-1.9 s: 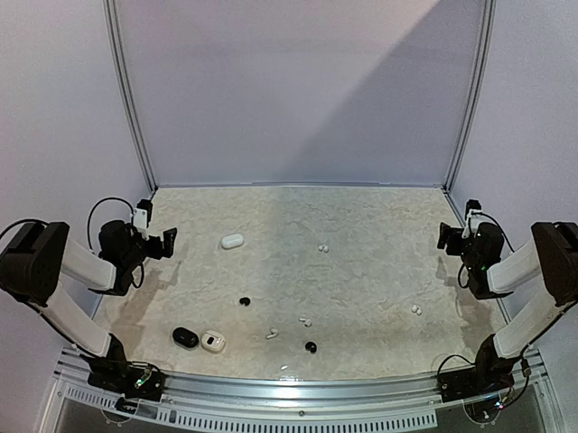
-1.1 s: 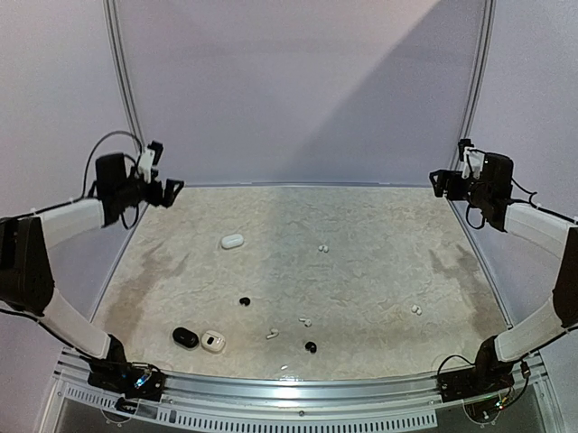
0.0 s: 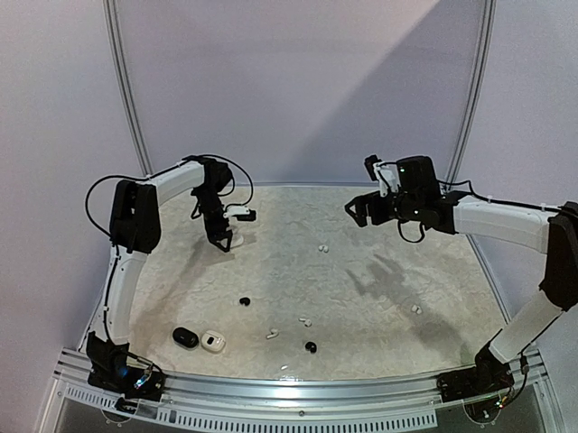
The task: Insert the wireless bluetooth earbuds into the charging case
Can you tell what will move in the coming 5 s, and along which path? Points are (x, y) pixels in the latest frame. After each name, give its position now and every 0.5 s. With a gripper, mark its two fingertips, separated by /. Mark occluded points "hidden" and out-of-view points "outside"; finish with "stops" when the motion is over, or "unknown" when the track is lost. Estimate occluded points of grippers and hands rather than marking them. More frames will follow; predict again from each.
white oval charging case: (232, 241) (233, 240) (232, 226) (260, 184) (266, 188) (268, 191) (274, 193) (274, 175) (266, 162) stops
robot's left gripper: (223, 236)/(227, 251) (228, 239)/(230, 247) (233, 226)/(234, 235) (259, 178)/(256, 192) (266, 188)/(262, 203) (267, 184)/(263, 198) (261, 174)/(259, 209) (227, 183)/(226, 202) (252, 167)/(249, 180) (255, 165)/(253, 170) (258, 167)/(257, 173)
robot's right gripper: (346, 208)/(374, 199) (341, 208)/(369, 199) (336, 190)/(363, 185) (293, 172)/(313, 176) (275, 183)/(289, 188) (270, 191)/(275, 194) (270, 195)/(274, 196) (282, 170)/(284, 165) (272, 170)/(274, 163) (269, 170)/(270, 163) (266, 171)/(272, 156)

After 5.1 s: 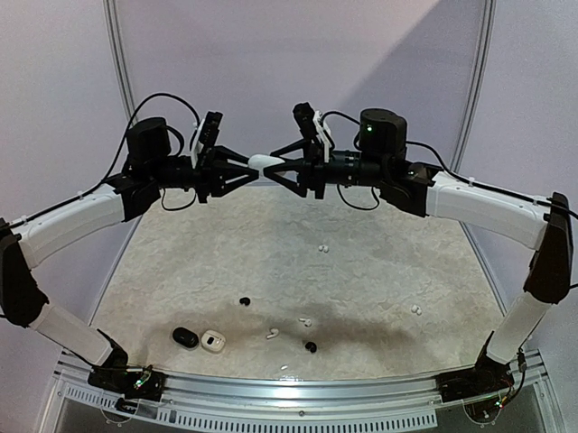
white oval charging case: (267, 165) (268, 176) (268, 183) (268, 184) stops
robot's left gripper: (258, 168)/(257, 174) (255, 183)/(255, 191) (256, 188)/(255, 196) (257, 191)/(257, 197) stops
robot's right gripper: (266, 172)/(272, 157) (262, 171)/(269, 159) (262, 176)/(269, 164) (259, 180)/(267, 167) (256, 178)/(265, 163) (320, 134)/(338, 134) (412, 272)/(429, 272) (421, 299)/(431, 299) (417, 307)/(425, 307) (415, 311)/(420, 311) (415, 317)/(420, 318)

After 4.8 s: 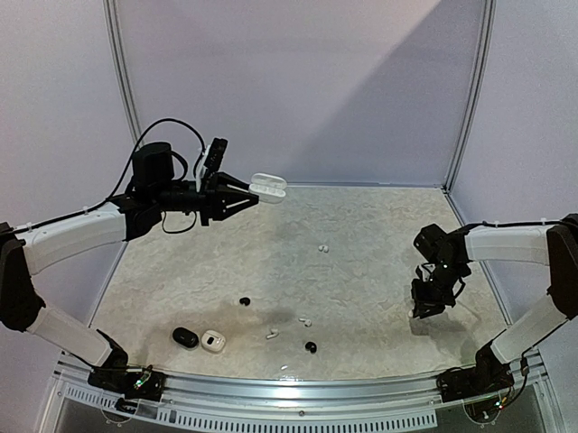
white oval charging case: (268, 188) (267, 188) (265, 186) (262, 177) (260, 171) (260, 173) (260, 175) stops
white clip earbud: (414, 315) (413, 314) (405, 300) (371, 242) hidden (369, 314) (367, 316) (364, 319) hidden hidden (369, 327)
robot's left gripper: (256, 192)/(256, 198) (256, 193)/(255, 199) (254, 191)/(254, 197) (251, 184)/(252, 190) (249, 177)/(251, 183) (249, 179)/(251, 185) (249, 181)/(250, 187) stops
robot's right gripper: (414, 316)/(420, 316) (414, 316)/(419, 316) (410, 309)/(413, 309) (375, 254)/(378, 253) (361, 237)/(364, 237) (377, 310)/(380, 310) (369, 318)/(376, 318) (367, 324)/(378, 324) (371, 333)/(382, 332) (368, 347)/(383, 344) (364, 333)/(377, 327)

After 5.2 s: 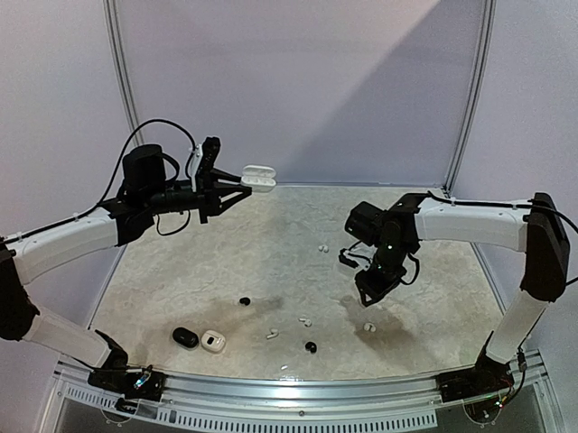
white oval charging case: (258, 179) (257, 179) (257, 179) (257, 180) (257, 180) (257, 180) (258, 181) (260, 189) (260, 202) stops
white clip earbud: (369, 327) (369, 327) (369, 329) (367, 332) (363, 337) (358, 338) (353, 324) (333, 248) (293, 196) (270, 200) (270, 206)
robot's left gripper: (247, 184)/(249, 190) (246, 183)/(248, 190) (246, 184)/(248, 190) (246, 185)/(248, 191) (246, 185)/(248, 191) (246, 185)/(248, 191) (246, 185)/(248, 192) (249, 194)/(248, 201) (250, 204)/(249, 213) stops
robot's right gripper: (365, 304)/(373, 298) (374, 318)/(379, 310) (371, 323)/(375, 316) (368, 328)/(372, 321) (365, 335)/(369, 329) (359, 341)/(361, 338) (354, 333)/(355, 332) (330, 247)/(331, 246) (292, 198)/(292, 197) (274, 205)/(274, 203) (276, 210)/(276, 209)

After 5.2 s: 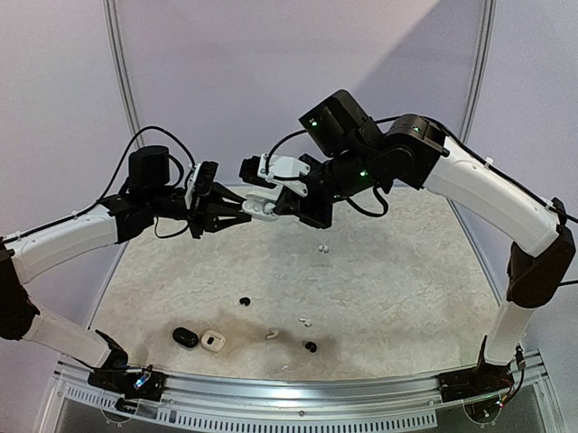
white oval charging case: (261, 206) (261, 206) (262, 202) (258, 194) (252, 186) stops
white clip earbud: (270, 208) (269, 209) (269, 207) (265, 197) (260, 189) stops
robot's left gripper: (251, 207)/(250, 216) (252, 207)/(250, 216) (252, 204)/(251, 213) (248, 199)/(248, 205) (241, 192)/(242, 197) stops
robot's right gripper: (275, 212)/(276, 211) (275, 213)/(275, 209) (274, 215)/(276, 204) (280, 176)/(288, 157) (322, 185)/(337, 180) (325, 241)/(335, 238) (325, 243)/(332, 241) (324, 247)/(330, 245) (322, 251)/(329, 249) (319, 255)/(323, 254) (322, 247)/(323, 247)

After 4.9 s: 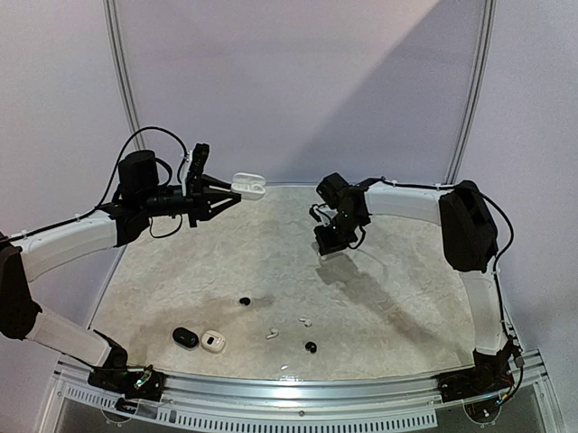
white oval charging case: (248, 186) (252, 191) (257, 199) (257, 205) (257, 204) (257, 202) (256, 201) (247, 198) (227, 225) (218, 245) (214, 253)
white clip earbud: (256, 188) (260, 194) (264, 203) (265, 209) (265, 210) hidden hidden hidden hidden hidden hidden
white clip earbud: (322, 256) (291, 194) (253, 170) (247, 198) (247, 201) (247, 201) hidden hidden hidden hidden hidden
robot's left gripper: (237, 191)/(238, 197) (240, 194)/(240, 201) (247, 201)/(246, 209) (247, 207)/(245, 215) (248, 206)/(246, 214) (248, 204)/(246, 212) (248, 204)/(247, 211) (241, 192)/(242, 198) (217, 234)/(221, 231) (204, 257)/(213, 247) (177, 218)/(194, 223)
robot's right gripper: (321, 252)/(323, 252) (309, 180)/(309, 180) (247, 168)/(247, 167) (249, 198)/(250, 197) (249, 202)/(249, 201) (248, 208)/(249, 196) (241, 182)/(246, 165) (270, 165)/(287, 155) (327, 211)/(348, 205) (320, 229)/(342, 223) (299, 239)/(333, 223)

